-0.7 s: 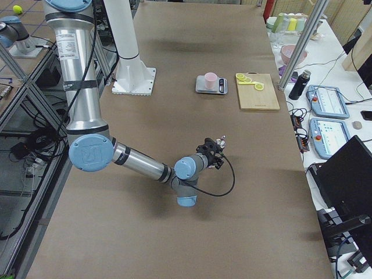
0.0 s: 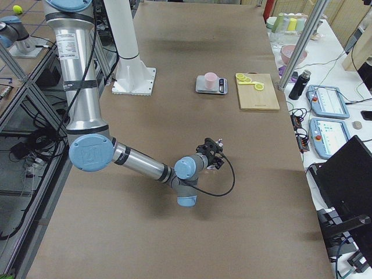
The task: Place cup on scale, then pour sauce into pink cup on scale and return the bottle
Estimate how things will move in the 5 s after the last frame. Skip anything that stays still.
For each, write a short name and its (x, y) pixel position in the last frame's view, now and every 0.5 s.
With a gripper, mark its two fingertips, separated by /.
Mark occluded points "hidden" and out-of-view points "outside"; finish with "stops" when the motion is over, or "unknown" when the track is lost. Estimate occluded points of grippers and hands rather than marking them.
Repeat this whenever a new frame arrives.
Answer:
robot's right gripper: (212, 149)/(222, 158) (210, 149)/(222, 159) (207, 151)/(219, 163) (202, 154)/(214, 165) (192, 156)/(204, 168) (186, 162)/(196, 177) (195, 171)/(202, 190) (212, 181)/(215, 202) (233, 189)/(234, 212) (243, 194)/(243, 217) (249, 190)/(250, 214)

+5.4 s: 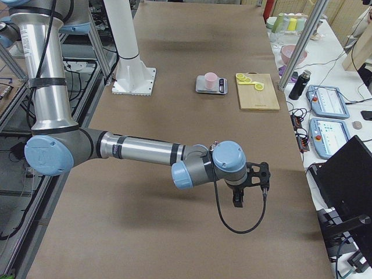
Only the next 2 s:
robot's right gripper: (241, 179)/(241, 202) (226, 174)/(225, 196) (217, 181)/(213, 203) (204, 187)/(199, 208) (194, 191)/(194, 213)

